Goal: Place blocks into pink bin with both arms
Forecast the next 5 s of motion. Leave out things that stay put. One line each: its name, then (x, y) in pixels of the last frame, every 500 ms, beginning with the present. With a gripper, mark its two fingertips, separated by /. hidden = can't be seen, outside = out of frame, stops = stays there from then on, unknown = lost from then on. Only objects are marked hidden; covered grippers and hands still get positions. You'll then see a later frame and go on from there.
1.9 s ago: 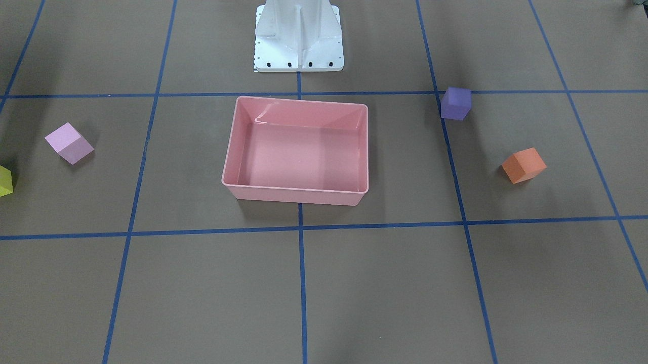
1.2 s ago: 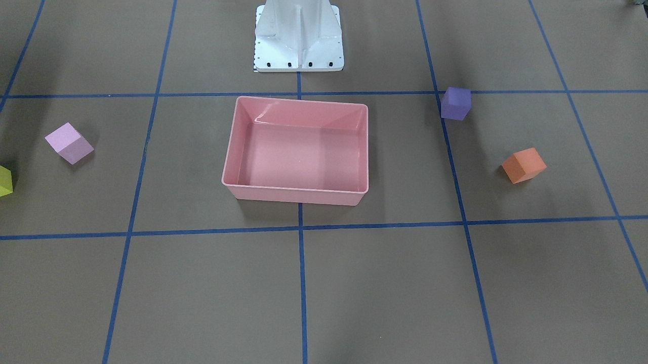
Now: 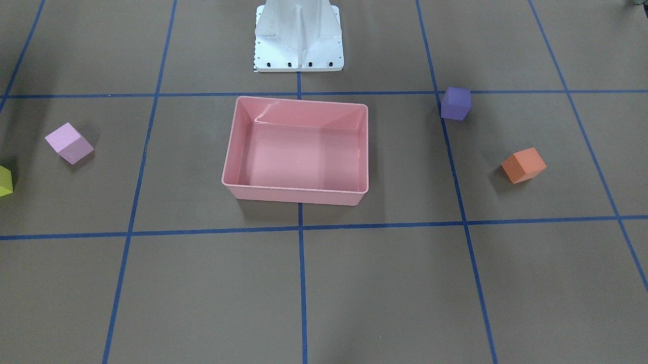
orange block: (523, 165) (523, 165) (523, 165) (523, 165) (523, 165) (519, 163) (499, 156) (401, 129) (322, 111) (308, 126) (302, 132)
robot's left gripper: outside (643, 153)/(608, 139) (577, 166)/(545, 162) (549, 169)/(517, 170) (547, 164)/(516, 166) (537, 166)/(515, 167) (506, 158)/(483, 156) (413, 143)/(390, 136) (328, 108)/(304, 97) (365, 112)/(329, 96) (517, 162)/(478, 139)

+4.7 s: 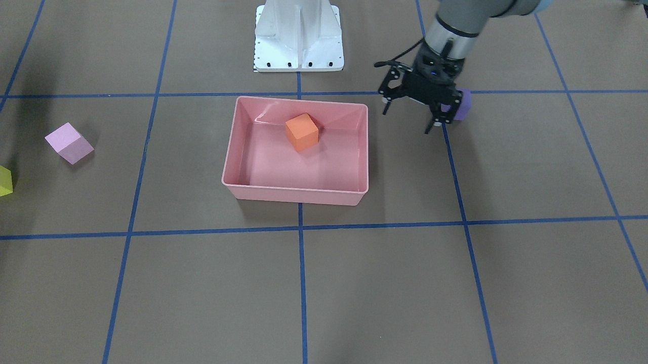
yellow block: (2, 181) (2, 181) (2, 181) (1, 182) (3, 182) (24, 187) (45, 191) (108, 187) (200, 177) (280, 169) (277, 167)
robot's left gripper: (422, 129)/(385, 112) (581, 180)/(540, 155) (613, 183)/(571, 157) (614, 182)/(572, 156) (614, 181)/(572, 156) (614, 180)/(571, 155) (612, 179)/(570, 154) (609, 180)/(565, 157) (600, 182)/(557, 161) (584, 181)/(541, 160) (549, 172)/(511, 156)
robot's right gripper: outside outside (1, 158)/outside (7, 160)/outside (11, 173)/outside (16, 183)/outside (42, 191)/(19, 197) (143, 182)/(124, 189) (257, 157)/(236, 163) (293, 134)/(259, 138) (255, 126)/(215, 127)

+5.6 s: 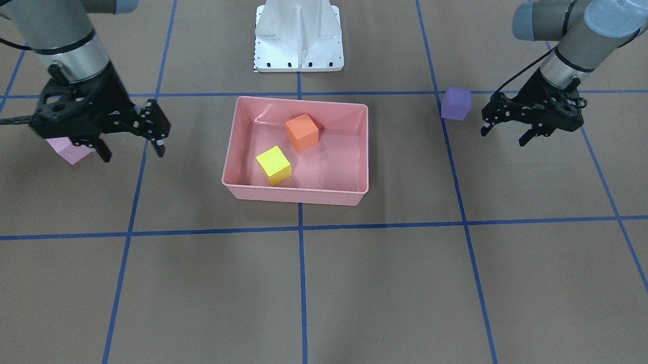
purple block: (456, 103) (456, 103) (456, 103) (456, 103) (431, 100) (394, 96) (360, 98) (345, 130) (331, 161) stops
robot's left gripper: (517, 140)/(483, 130) (504, 119)/(472, 109) (484, 110)/(454, 101) (470, 106)/(441, 99) (460, 107)/(440, 102) (415, 99)/(395, 91) (353, 104)/(332, 94) (369, 121)/(334, 107) (439, 143)/(400, 128) (474, 151)/(434, 136) (475, 151)/(435, 136)
robot's right gripper: (152, 151)/(103, 157) (59, 155)/(7, 165) (15, 152)/outside (10, 154)/outside (9, 153)/outside (6, 150)/outside (3, 151)/outside (8, 154)/outside (55, 143)/(15, 160) (86, 134)/(51, 152) (95, 124)/(63, 143)

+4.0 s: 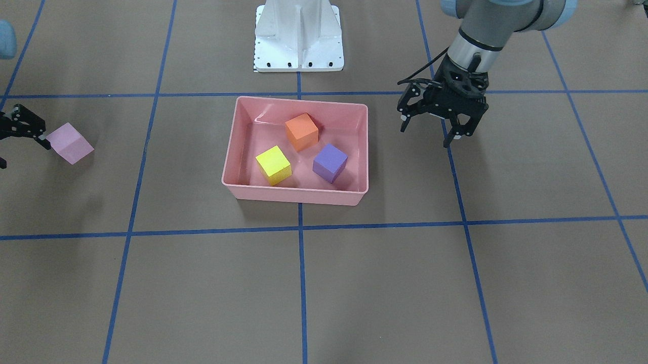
light pink block: (69, 144) (69, 144) (69, 144) (69, 144) (106, 148) (154, 147) (226, 131) (271, 136) (290, 151) (299, 164) (308, 177)
robot's left gripper: (442, 144)/(404, 129) (474, 151)/(434, 136) (475, 151)/(435, 136) (474, 151)/(435, 135) (475, 151)/(435, 136) (474, 151)/(435, 136) (472, 150)/(433, 135) (471, 150)/(432, 136) (470, 150)/(431, 136) (477, 149)/(438, 135) (556, 156)/(511, 141)
robot's right gripper: (58, 143)/(18, 160) (87, 133)/(52, 151) (95, 124)/(63, 143) (92, 135)/(70, 148) (113, 139)/(91, 150) (176, 138)/(154, 149) (257, 115)/(236, 128) (300, 97)/(271, 111) (283, 93)/(246, 103) (230, 117)/(188, 123) (119, 151)/(69, 158)

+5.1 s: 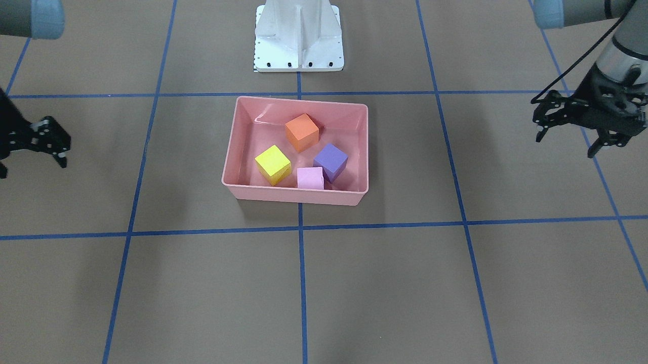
robot's left gripper: (585, 155)/(538, 140) outside/(632, 134) outside outside outside outside outside stops
robot's right gripper: (80, 158)/(28, 167) outside outside outside stops

